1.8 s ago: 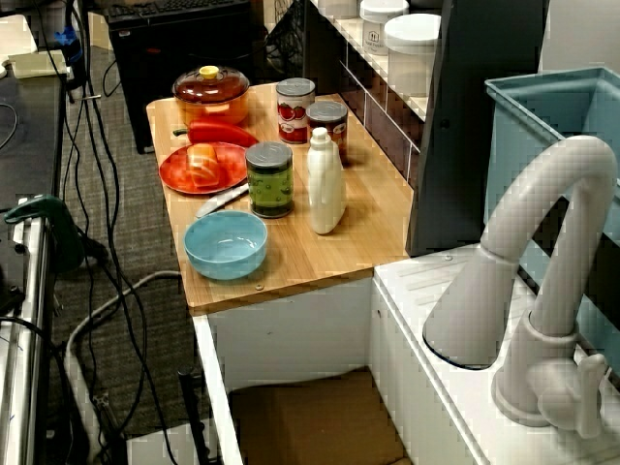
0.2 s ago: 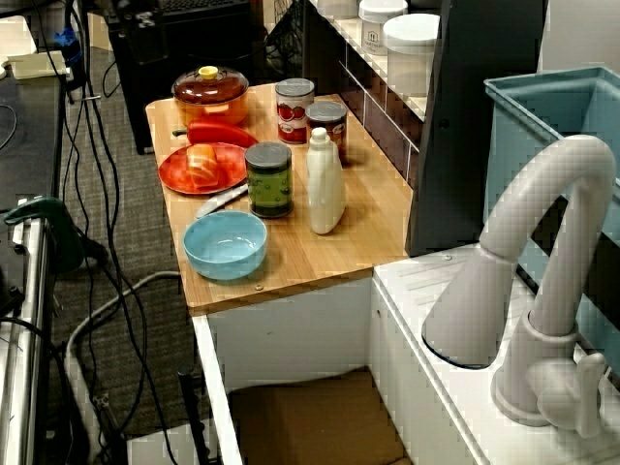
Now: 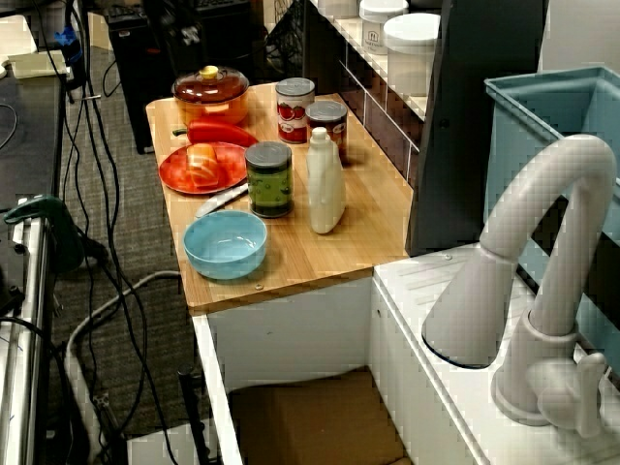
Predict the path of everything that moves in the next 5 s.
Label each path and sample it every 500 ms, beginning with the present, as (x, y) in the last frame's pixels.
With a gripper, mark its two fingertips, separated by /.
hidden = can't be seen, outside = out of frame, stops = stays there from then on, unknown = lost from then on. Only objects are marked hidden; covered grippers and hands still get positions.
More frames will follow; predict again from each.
black robot gripper: (161, 55)/(192, 76) (215, 74)/(248, 97) (269, 93)/(305, 119) (277, 115)/(320, 137) (270, 133)/(324, 150) (260, 135)/(315, 147) (274, 140)/(330, 151) (288, 146)/(345, 155) (295, 151)/(352, 159) (290, 154)/(347, 163) (286, 158)/(342, 167)

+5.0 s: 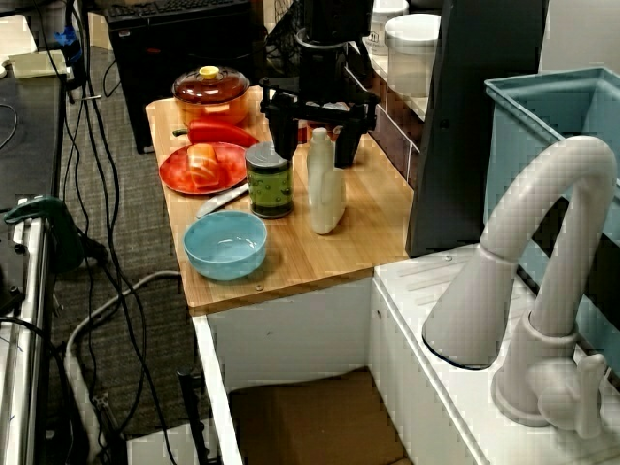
white plastic bottle: (325, 182) (321, 182) (317, 182) (314, 182) (313, 181) (312, 165) (313, 139) (306, 110) (296, 80) (298, 53) (303, 29)
black robot gripper: (286, 158)/(342, 167) (282, 160)/(336, 171) (278, 163)/(330, 176) (279, 163)/(327, 176) (285, 163)/(326, 174) (285, 146)/(325, 155) (283, 119)/(325, 125) (272, 87)/(315, 93) (260, 53)/(304, 58) outside outside

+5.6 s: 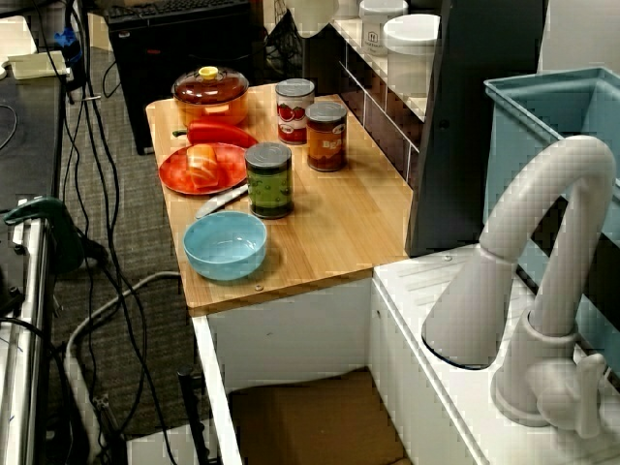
white plastic bottle: (308, 0) (314, 0) (326, 0) (337, 0) (348, 0) (354, 0) (354, 0) (351, 0) (350, 0) (351, 0) (336, 0)

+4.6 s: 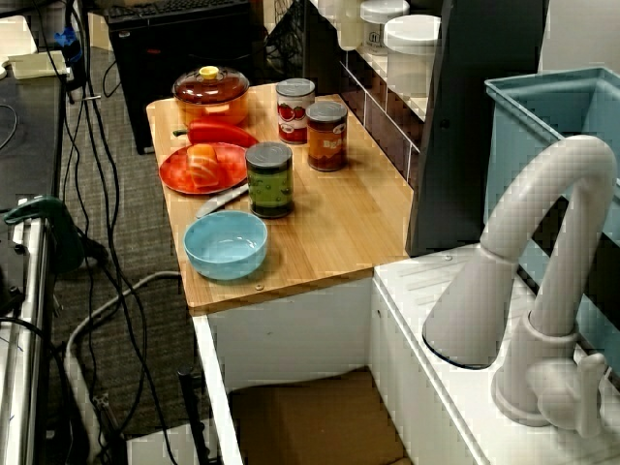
white plastic bottle: (352, 0) (329, 0) (296, 0) (277, 0) (262, 7) (283, 36) (304, 66) (317, 93) (323, 119) (324, 140) (308, 148)
black robot gripper: outside outside outside outside outside outside (288, 65)/(330, 78) (292, 81)/(335, 94) (300, 108)/(342, 121) (302, 129)/(343, 144) (288, 137)/(327, 152)

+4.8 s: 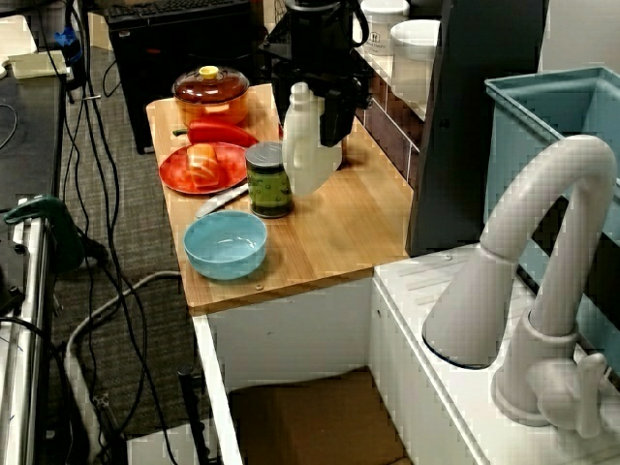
white plastic bottle: (309, 141) (306, 158) (303, 174) (300, 189) (294, 197) (289, 205) (290, 207) (286, 206) stops
black robot gripper: (289, 131)/(328, 145) (286, 147)/(325, 162) (283, 163)/(322, 179) (279, 176)/(319, 193) (272, 178)/(313, 197) (264, 181)/(308, 202) (259, 173)/(304, 195) (251, 152)/(297, 171) (230, 126)/(275, 143) (205, 98)/(249, 114) (167, 83)/(212, 97)

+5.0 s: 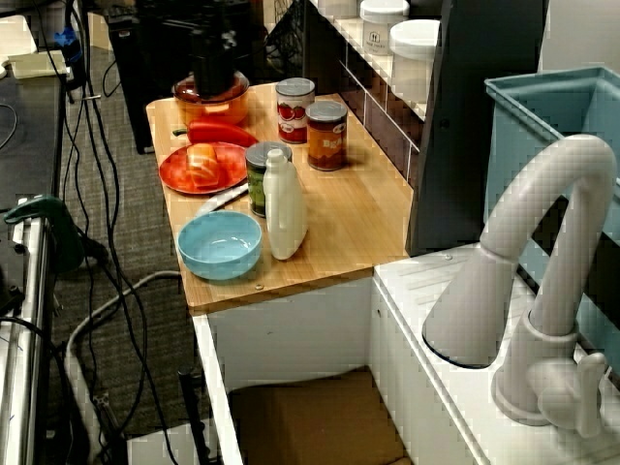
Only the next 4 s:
black robot gripper: (167, 83)/(212, 97) (159, 101)/(201, 115) (147, 125)/(190, 144) (142, 139)/(181, 158) (140, 141)/(179, 161) (146, 152)/(186, 174) (154, 171)/(196, 193) (162, 190)/(204, 211) (170, 208)/(212, 229)

